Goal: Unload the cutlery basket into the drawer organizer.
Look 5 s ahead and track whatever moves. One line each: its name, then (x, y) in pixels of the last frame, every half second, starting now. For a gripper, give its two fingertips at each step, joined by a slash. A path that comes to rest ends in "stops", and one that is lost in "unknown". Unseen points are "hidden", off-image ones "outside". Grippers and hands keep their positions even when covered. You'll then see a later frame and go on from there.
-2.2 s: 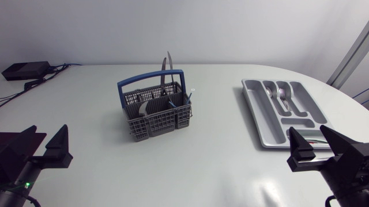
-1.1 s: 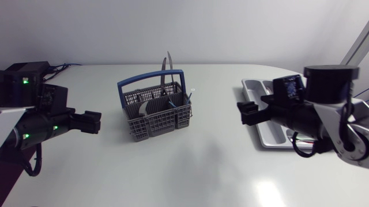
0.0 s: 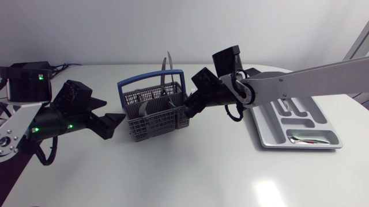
blue straw: (186, 105) (183, 102) (213, 75) (233, 86) (250, 107) (266, 128) stops
steel table knife: (144, 116) (144, 116) (144, 116) (144, 116) (144, 116) (144, 116) (144, 116) (144, 115) (143, 113) (134, 91) (133, 64)
robot's left gripper: (107, 102)/(127, 116) (108, 106)/(128, 121) (106, 105)/(126, 120) (105, 105)/(125, 122) (110, 106)/(129, 125) (117, 103)/(135, 125) (136, 99)/(149, 120) (143, 104)/(148, 117) (144, 111)/(145, 113) (136, 94)/(136, 94) (125, 58)/(125, 58)
robot's right gripper: (183, 104)/(190, 98) (184, 96)/(184, 95) (201, 54)/(202, 54) (273, 81)/(273, 81) (270, 111)/(270, 111) (259, 106)/(263, 105) (252, 106)/(265, 102) (243, 121)/(257, 114) (235, 126)/(249, 118) (229, 130)/(243, 121) (217, 120)/(233, 105)

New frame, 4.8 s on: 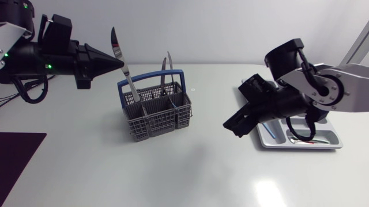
steel table knife: (124, 64) (148, 64) (164, 83) (180, 100) (205, 104) (281, 88) (313, 87) (314, 96) (307, 102) (303, 105) hidden
robot's left gripper: (124, 64)/(124, 64) (147, 63)/(147, 63) (174, 93)/(174, 93) (179, 100)/(179, 100) (157, 85)/(163, 103) (146, 99)/(161, 124) (153, 100)/(168, 126) (154, 102)/(169, 128) (160, 106)/(174, 132) (169, 108)/(181, 130) (173, 98)/(180, 108)
robot's right gripper: (223, 128)/(238, 115) (198, 128)/(213, 109) (176, 140)/(187, 119) (174, 140)/(175, 138) (195, 137)/(196, 136) (280, 109)/(280, 109) (308, 102)/(308, 102) (313, 108)/(314, 108) (305, 112)/(313, 112) (292, 106)/(311, 103) (265, 119)/(283, 111)

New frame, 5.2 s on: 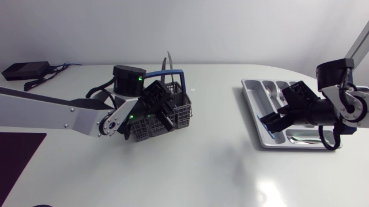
blue straw: (175, 108) (175, 92) (178, 90) (187, 107) (196, 124) (215, 119) (234, 114) (251, 118) (265, 122) stops
robot's left gripper: (174, 98)/(177, 102) (174, 86)/(175, 86) (169, 62)/(169, 62) (187, 92)/(187, 93) (191, 100)/(191, 100) (176, 85)/(183, 91) (117, 47)/(134, 55) (93, 64)/(113, 75) (98, 88)/(115, 97) (105, 101)/(120, 110) (116, 104)/(128, 112)
robot's right gripper: (259, 121)/(278, 113) (242, 126)/(260, 114) (224, 130)/(240, 110) (204, 141)/(215, 120) (193, 137)/(196, 131) (197, 141)/(197, 140) (253, 118)/(254, 118) (265, 121)/(265, 121) (256, 119)/(268, 116) (207, 103)/(218, 98) (190, 103)/(191, 103)

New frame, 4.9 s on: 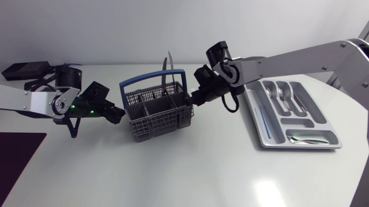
grey cutlery basket with blue handle: (159, 109) (161, 115) (163, 120) (163, 120) (162, 121) (163, 123) (165, 126) stops
steel table knife: (174, 77) (186, 85) (198, 93) (198, 93) (198, 94) (198, 105) (198, 116) (200, 121) (208, 104) (217, 87) (273, 80)
steel table knife: (164, 81) (174, 88) (184, 95) (184, 95) (183, 95) (186, 103) (189, 111) (191, 117) stops
robot's left gripper: (115, 104)/(128, 112) (117, 104)/(129, 112) (114, 104)/(127, 115) (110, 113)/(123, 128) (125, 127)/(133, 140) (126, 113)/(135, 123) (112, 96)/(126, 110) (113, 104)/(127, 121) (115, 106)/(130, 124) stops
robot's right gripper: (191, 103)/(193, 102) (189, 120)/(190, 120) (207, 114)/(208, 114) (206, 100)/(206, 100) (195, 105)/(195, 105) (195, 131)/(195, 131) (205, 141)/(211, 133) (192, 130)/(198, 123) (188, 128)/(188, 127) (189, 107)/(189, 107) (275, 69)/(276, 69)

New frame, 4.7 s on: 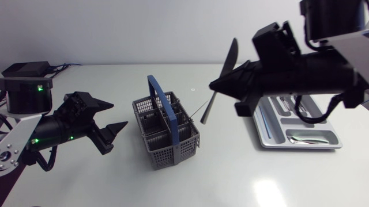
steel table knife: (221, 80) (308, 81) (320, 88) (321, 95) (308, 101) (304, 105) hidden (304, 105) hidden (304, 105) hidden
steel table knife: (191, 117) (191, 117) (191, 117) (191, 117) (191, 117) (191, 117) (191, 117) (188, 123) (185, 134) (184, 138) (186, 137)
robot's left gripper: (114, 104)/(129, 123) (119, 106)/(133, 126) (121, 107)/(136, 128) (123, 108)/(137, 130) (120, 107)/(135, 129) (120, 113)/(135, 134) (117, 115)/(130, 130) (128, 106)/(140, 116) (133, 95)/(144, 105) (115, 122)/(125, 139) (130, 139)/(137, 157)
robot's right gripper: (209, 87)/(210, 87) (297, 81)/(298, 81) (328, 88)/(328, 88) (317, 92)/(317, 92) (305, 100)/(308, 100) (293, 91)/(306, 88) (228, 122)/(233, 118) (198, 133)/(199, 133) (188, 150)/(188, 150) (221, 109)/(221, 109) (206, 102)/(207, 102)

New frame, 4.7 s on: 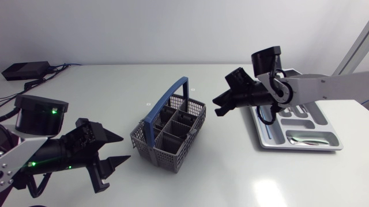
grey cutlery basket with blue handle: (169, 129) (173, 129) (177, 129) (180, 129) stops
steel table knife: (184, 138) (188, 137) (191, 136) (193, 136) hidden hidden hidden (186, 106) (185, 109) (183, 101) (182, 93)
robot's left gripper: (123, 139)/(131, 158) (134, 138)/(141, 154) (136, 127)/(143, 141) (137, 120)/(146, 135) (119, 120)/(131, 141) (119, 124)/(131, 147) (123, 129)/(134, 154) (154, 125)/(163, 156) (174, 138)/(178, 167) (178, 159)/(178, 167) (179, 161)/(179, 163)
robot's right gripper: (213, 102)/(213, 102) (201, 106)/(202, 106) (207, 112)/(207, 111) (200, 141)/(211, 124) (179, 155)/(188, 136) (171, 139)/(175, 132) (173, 125)/(173, 125) (176, 107)/(176, 107) (173, 123)/(173, 123) (174, 128)/(174, 128) (176, 128)/(184, 107)

